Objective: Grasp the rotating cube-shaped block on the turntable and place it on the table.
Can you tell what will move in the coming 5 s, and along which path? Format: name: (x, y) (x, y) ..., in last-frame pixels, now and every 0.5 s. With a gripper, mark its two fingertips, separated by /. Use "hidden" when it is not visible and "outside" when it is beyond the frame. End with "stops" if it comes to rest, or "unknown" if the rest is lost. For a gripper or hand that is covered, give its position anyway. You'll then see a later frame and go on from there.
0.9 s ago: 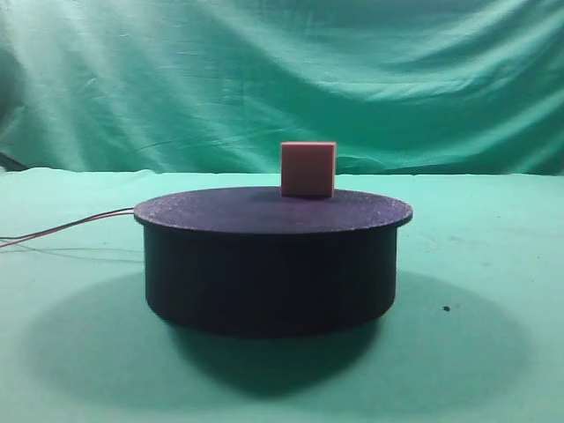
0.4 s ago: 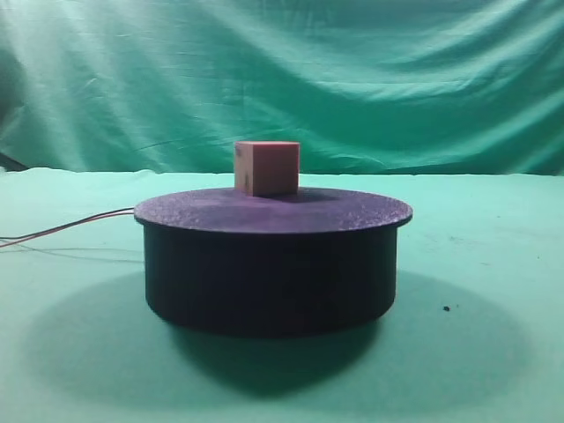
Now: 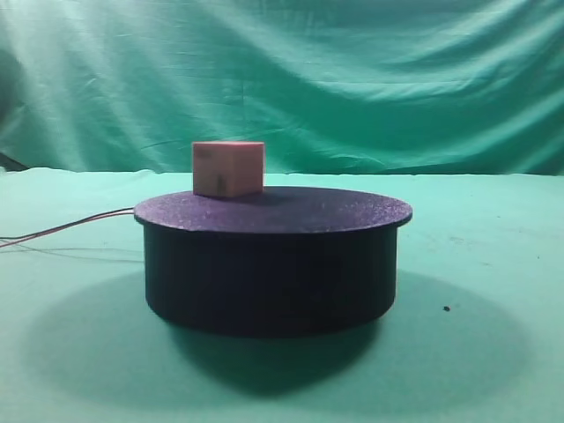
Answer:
pink cube block: (228, 169) (193, 174) (193, 179) (234, 185) (298, 185) (359, 181) (428, 175) (496, 170) (545, 174) (531, 209) (518, 245)
robot gripper: outside outside outside outside outside (429, 65)/(496, 85) (464, 108)/(521, 123) (499, 151)/(545, 161) (525, 183)/(562, 189) outside outside

